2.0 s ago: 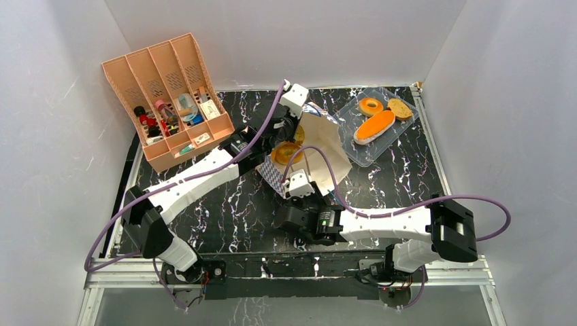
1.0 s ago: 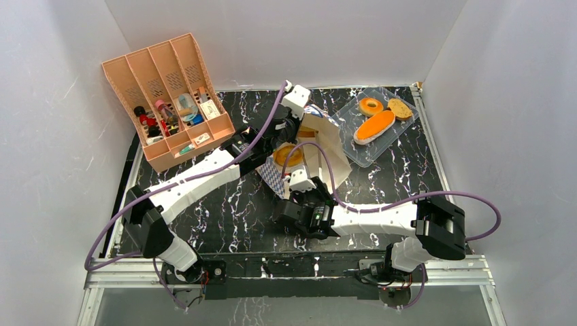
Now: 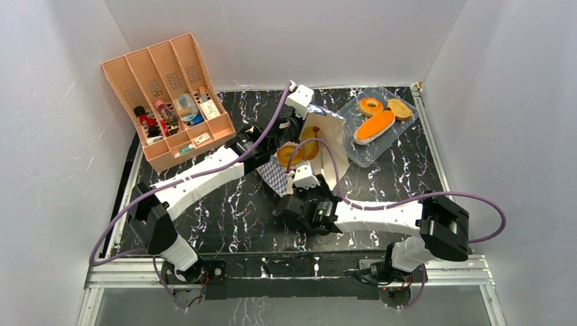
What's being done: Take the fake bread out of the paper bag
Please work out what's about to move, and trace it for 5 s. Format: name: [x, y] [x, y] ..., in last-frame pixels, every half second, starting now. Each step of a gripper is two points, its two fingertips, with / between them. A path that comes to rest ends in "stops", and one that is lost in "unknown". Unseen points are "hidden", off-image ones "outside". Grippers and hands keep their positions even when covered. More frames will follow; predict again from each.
checkered paper bag: [304, 151] [304, 154] [304, 154] [301, 151] [290, 140] [287, 134] [287, 130] [285, 125] [285, 122] [289, 122] [291, 122]
brown bread slice: [309, 143] [311, 141] [310, 140] [308, 139] [305, 141] [311, 131] [328, 106] [358, 91] [369, 103] [364, 112] [355, 118]
round orange bagel: [290, 155] [291, 155] [291, 154] [292, 153] [294, 152] hidden hidden hidden hidden [289, 145] [286, 137]
metal tongs with white handle: [311, 173] [312, 166] [311, 162] [311, 157] [310, 154] [320, 148] [337, 131] [359, 115] [366, 120] [362, 128] [358, 133]
robot's left gripper: [302, 121]/[302, 121] [304, 121]/[304, 121] [304, 121]/[304, 121] [304, 119]/[304, 119] [306, 106]/[306, 106] [296, 97]/[296, 97] [290, 102]/[290, 102] [277, 99]/[277, 99] [272, 94]/[272, 94] [274, 91]/[274, 91] [273, 86]/[273, 86]
robot's right gripper: [317, 192]/[326, 189] [319, 185]/[327, 183] [321, 181]/[325, 180] [320, 177]/[323, 176] [316, 181]/[320, 180] [329, 182]/[333, 182] [341, 164]/[346, 164] [353, 146]/[357, 147] [359, 149]/[363, 150] [352, 148]/[356, 149] [353, 149]/[356, 150]

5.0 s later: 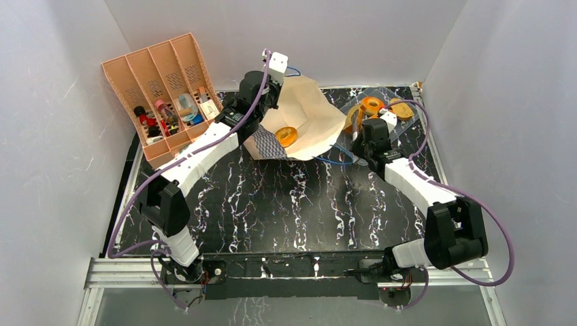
checkered paper bag: [291, 122] [291, 122] [292, 122] [293, 122] [296, 124] [301, 129] [302, 135] [300, 141] [297, 148] [296, 149] [297, 153]
round orange bagel: [286, 137] [286, 138] [287, 139] [287, 137] [288, 137] [292, 139] hidden hidden [288, 154] [289, 162] hidden
metal tongs with white handle: [358, 133] [359, 134] [363, 133] [371, 127] [368, 113] [352, 124] [330, 159] [313, 186] [316, 178] [309, 188] [305, 190]
robot's left gripper: [273, 86]/[273, 86] [274, 87]/[274, 87] [275, 87]/[275, 87] [277, 92]/[277, 92] [284, 97]/[284, 97] [296, 96]/[296, 96] [303, 95]/[303, 95] [307, 115]/[307, 115] [294, 122]/[294, 122] [294, 127]/[294, 127] [299, 131]/[299, 131]
robot's right gripper: [353, 149]/[356, 150] [352, 146]/[359, 150] [356, 142]/[363, 146] [367, 140]/[373, 144] [363, 137]/[369, 138] [350, 148]/[355, 148] [346, 172]/[350, 172] [322, 198]/[327, 198] [322, 200]/[328, 200] [315, 204]/[320, 205] [307, 204]/[311, 206]

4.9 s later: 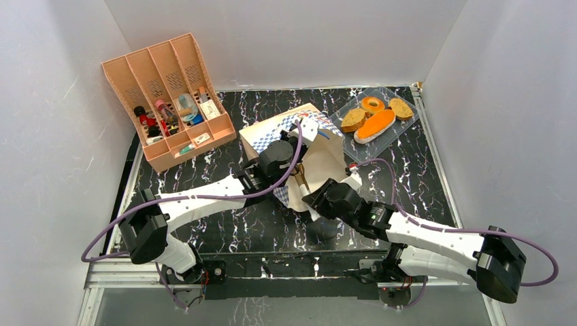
checkered paper bag: [297, 153] [298, 156] [299, 156] [298, 154] [297, 152] [286, 140] [276, 128] [266, 118] [270, 122] [273, 129] [274, 130]
round orange bagel: hidden hidden hidden hidden hidden hidden hidden [347, 116] [372, 101] [393, 96] [380, 100]
metal tongs with white handle: [305, 190] [305, 191] [305, 191] [304, 188] [307, 187] [322, 178] [337, 169] [352, 159] [367, 139] [384, 122] [379, 123]
robot's left gripper: [301, 132]/[301, 132] [304, 136]/[304, 136] [306, 140]/[306, 140] [305, 141]/[305, 141] [303, 140]/[303, 140] [304, 131]/[304, 131] [288, 113]/[288, 113] [286, 117]/[286, 117] stops
robot's right gripper: [305, 205]/[310, 208] [302, 203]/[307, 207] [304, 203]/[307, 208] [302, 199]/[303, 201] [306, 198]/[308, 200] [317, 196]/[319, 198] [333, 190]/[335, 192] [351, 177]/[353, 179] [356, 150]/[359, 153] [377, 137]/[379, 140] [370, 137]/[372, 140]

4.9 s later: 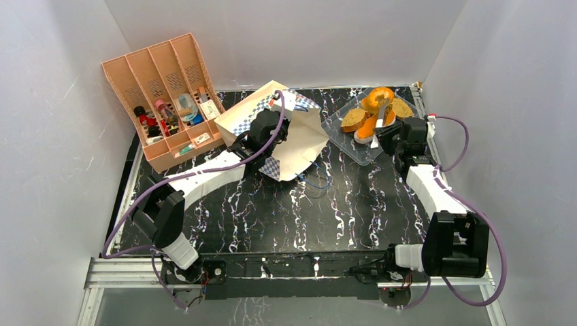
checkered paper bag: [274, 130] [274, 130] [274, 130] [278, 132] [282, 134] [283, 132] [283, 132] [287, 144] [290, 152] [289, 157] [288, 159]
metal tongs with white handle: [379, 122] [378, 127] [379, 128] [384, 126] [381, 129] [351, 143] [334, 163] [297, 202] [291, 191] [286, 190] [279, 190]
robot's left gripper: [283, 117]/[283, 117] [283, 117]/[283, 117] [283, 117]/[283, 117] [282, 117]/[282, 117] [282, 118]/[282, 118] [288, 112]/[288, 112] [293, 116]/[293, 116] [296, 118]/[296, 118] [290, 123]/[290, 123] [286, 133]/[286, 133] [290, 138]/[290, 138]
robot's right gripper: [373, 135]/[375, 138] [371, 141]/[373, 144] [373, 140]/[375, 145] [375, 141]/[377, 147] [380, 139]/[382, 145] [361, 154]/[364, 158] [346, 167]/[349, 169] [332, 193]/[335, 194] [297, 216]/[301, 216] [295, 207]/[298, 209] [285, 206]/[289, 208]

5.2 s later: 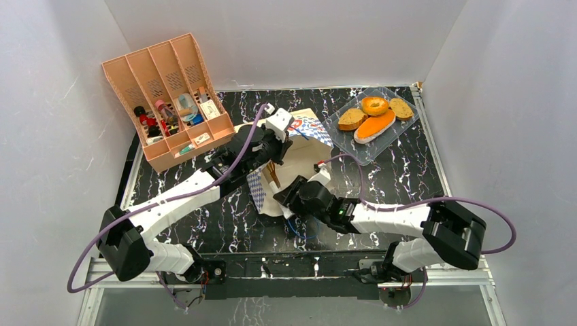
checkered paper bag: [288, 159] [288, 153] [287, 151] [286, 145] [289, 142] [292, 144] [292, 145] [294, 146] [296, 147] stops
metal tongs with white handle: [277, 189] [274, 186] [276, 179] [289, 174] [295, 181] [296, 183] [298, 186] [302, 186] [306, 185] [300, 185] [297, 183]
robot's left gripper: [293, 142]/[293, 142] [294, 145]/[294, 145] [293, 143]/[293, 143] [298, 133]/[298, 133] [297, 129]/[297, 129] [299, 131]/[299, 131] [300, 132]/[300, 132] [302, 131]/[302, 131] [305, 130]/[305, 130] stops
robot's right gripper: [277, 202]/[282, 205] [272, 196]/[278, 199] [272, 190]/[277, 193] [290, 186]/[291, 187] [294, 197]/[298, 199] [297, 198]/[302, 200] [302, 206]/[307, 207] [314, 206]/[319, 207] [313, 209]/[319, 209] [305, 214]/[313, 213] [298, 210]/[306, 209]

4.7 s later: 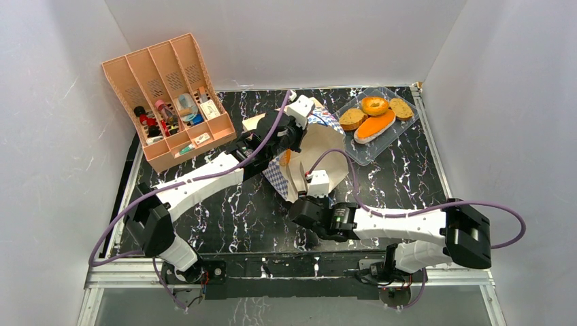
checkered paper bag: [299, 149] [300, 150] [301, 150] [300, 148] [300, 147] [299, 145] [289, 137] [279, 126] [277, 120] stops
orange and cream bread roll: [287, 157] [289, 158] [290, 159] [290, 155] [289, 156] [293, 155] [300, 151] [311, 145] [332, 133] [351, 120] [367, 120]
metal tongs with white handle: [297, 185] [297, 182] [296, 180] [293, 175] [294, 176] [302, 176] [308, 174] [317, 171] [335, 163] [350, 150] [363, 143]
robot's left gripper: [307, 131]/[307, 131] [308, 132]/[308, 132] [310, 134]/[310, 134] [310, 135]/[310, 135] [308, 137]/[308, 137] [305, 135]/[305, 135] [302, 132]/[302, 132] [293, 117]/[293, 117] [291, 115]/[291, 115] stops
robot's right gripper: [305, 214]/[313, 212] [298, 209]/[306, 208] [300, 206]/[308, 205] [297, 198]/[305, 198] [297, 194]/[303, 194] [308, 196]/[314, 196] [316, 198]/[323, 198] [330, 200]/[337, 200] [344, 188]/[350, 189] [351, 175]/[358, 177] [362, 165]/[368, 167]

